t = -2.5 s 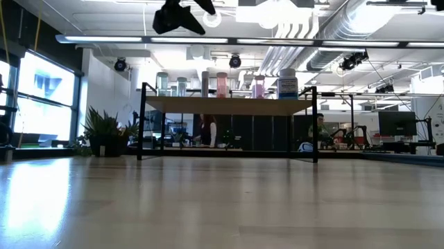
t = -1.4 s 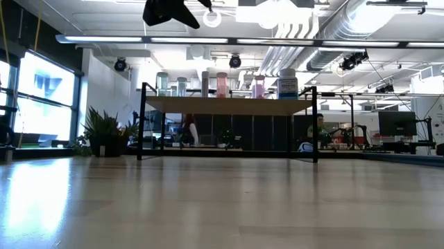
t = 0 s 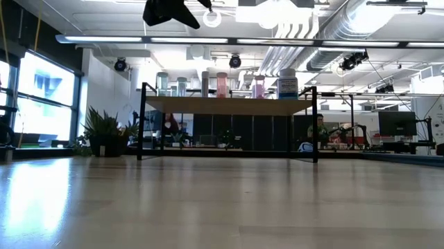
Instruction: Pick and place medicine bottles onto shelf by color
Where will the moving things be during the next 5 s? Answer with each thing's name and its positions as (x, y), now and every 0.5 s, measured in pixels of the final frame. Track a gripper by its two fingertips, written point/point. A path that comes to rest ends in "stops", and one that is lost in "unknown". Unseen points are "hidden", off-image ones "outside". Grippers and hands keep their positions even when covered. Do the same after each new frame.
white medicine bottle with blue label: hidden hidden hidden hidden hidden hidden hidden hidden (350, 58) (305, 44) (259, 30)
robot's left gripper: (198, 26)/(207, 8) (198, 26)/(207, 8) (198, 26)/(207, 8) (198, 26)/(207, 8) (198, 26)/(207, 8) (198, 26)/(207, 8) (198, 27)/(207, 10) (200, 26)/(204, 10) (200, 10)/outside (201, 13)/(196, 8) (208, 17)/(207, 15)
robot's right gripper: outside outside outside outside outside outside outside outside (324, 41)/(314, 65) (272, 16)/(273, 38) (260, 21)/(261, 40)

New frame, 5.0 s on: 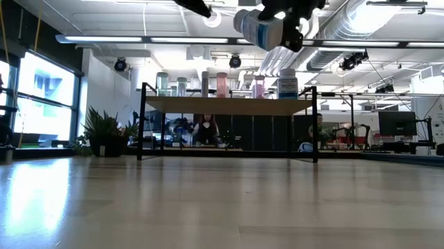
white medicine bottle with blue label: (259, 30) hidden hidden hidden hidden hidden hidden hidden hidden hidden (262, 4)
robot's left gripper: (208, 17)/(207, 15) outside outside outside outside outside outside outside outside outside (249, 8)/(250, 0)
robot's right gripper: (260, 21)/(261, 40) outside/(265, 16) outside outside outside outside outside outside outside outside outside/(253, 13)

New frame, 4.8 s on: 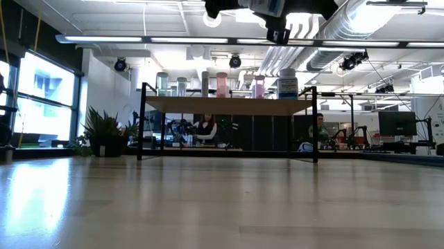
white medicine bottle with blue label: (262, 3) (262, 5) (262, 6) (258, 14) (249, 23) (219, 36) (200, 45) (199, 53) (204, 56) (204, 61) (203, 68)
robot's left gripper: (250, 5)/outside (249, 7)/(250, 1) (249, 8)/(250, 2) (246, 15)/(247, 10) (238, 23)/(240, 20) (213, 30)/(215, 29) (188, 45)/(191, 45) (192, 51)/(195, 49) (193, 53)/(196, 51) (195, 65)/(198, 64) (194, 67)/(197, 66)
robot's right gripper: outside/(254, 10) outside/(254, 13) outside/(251, 19) outside/(253, 25) (254, 10)/(253, 36) (255, 14)/(255, 39) (255, 15)/(254, 39) (253, 20)/(254, 43) stops

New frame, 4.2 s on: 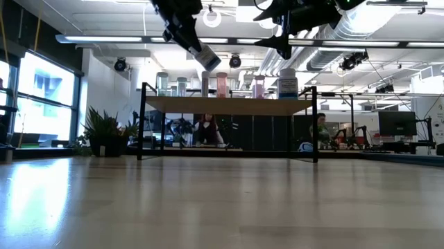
white medicine bottle with blue label: (205, 56) (204, 64) (202, 71) (196, 55) (189, 42) (182, 36) (188, 33) (202, 47) (218, 49) (229, 47) (239, 45)
robot's left gripper: (195, 53)/(198, 51) (194, 67)/(197, 66) (193, 67)/(196, 66) (188, 51)/(190, 50) (185, 35)/(187, 32) (173, 33)/(174, 29) (178, 26)/(178, 19) (191, 45)/(192, 38) (207, 46)/(207, 38) (216, 45)/(218, 36) (226, 41)/(229, 32)
robot's right gripper: (253, 21)/(254, 43) (253, 21)/(254, 43) (253, 21)/(254, 43) (253, 21)/(254, 43) (252, 22)/(254, 44) (250, 16)/(249, 38) (239, 7)/(239, 25) (239, 6)/(237, 26) (231, 20)/(229, 39) (235, 24)/(231, 45) (241, 33)/(238, 53)

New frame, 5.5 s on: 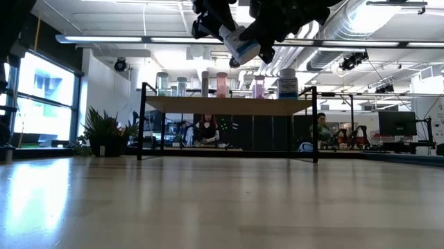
white medicine bottle with blue label: (240, 44) (241, 46) (244, 42) (242, 27) (240, 13) (238, 10) (235, 11) (233, 12) (235, 16) (237, 20) (235, 31)
robot's left gripper: (228, 40)/(231, 31) (226, 45)/(232, 33) (220, 40)/(225, 30) (212, 36)/(217, 28) (197, 13)/(202, 5) outside outside (211, 8)/(214, 4) outside outside (217, 30)/(220, 23)
robot's right gripper: (240, 40)/(239, 50) (241, 42)/(240, 53) (243, 41)/(244, 50) (240, 37)/(241, 46) (238, 12)/(239, 19) outside/(232, 0) (228, 4)/(230, 10) (230, 12)/(232, 18) (230, 11)/(232, 17) (233, 21)/(236, 26) (232, 34)/(235, 39)

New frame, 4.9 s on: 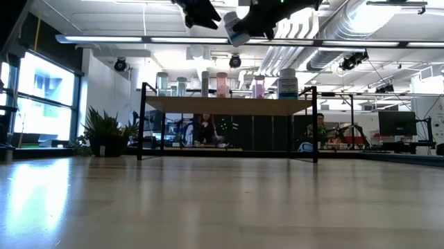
white medicine bottle with blue label: (236, 29) (234, 39) (231, 33) (231, 31) (230, 30) (231, 31) (228, 35) (215, 45) (206, 59) (203, 75) (203, 86)
robot's left gripper: (217, 27)/(219, 20) (223, 30)/(224, 23) (227, 26)/(227, 19) (224, 29)/(224, 22) (225, 27)/(224, 23) (225, 27)/(224, 23) (222, 31)/(222, 28) (212, 40)/(213, 38) (199, 52)/(200, 50) (201, 69)/(202, 67) (201, 81)/(202, 80)
robot's right gripper: (234, 29)/(236, 34) (231, 40)/(234, 45) (229, 32)/(230, 38) (227, 29)/(228, 35) (228, 30)/(228, 36) (228, 31)/(229, 38) (229, 32)/(231, 41) (231, 33)/(233, 43) stops

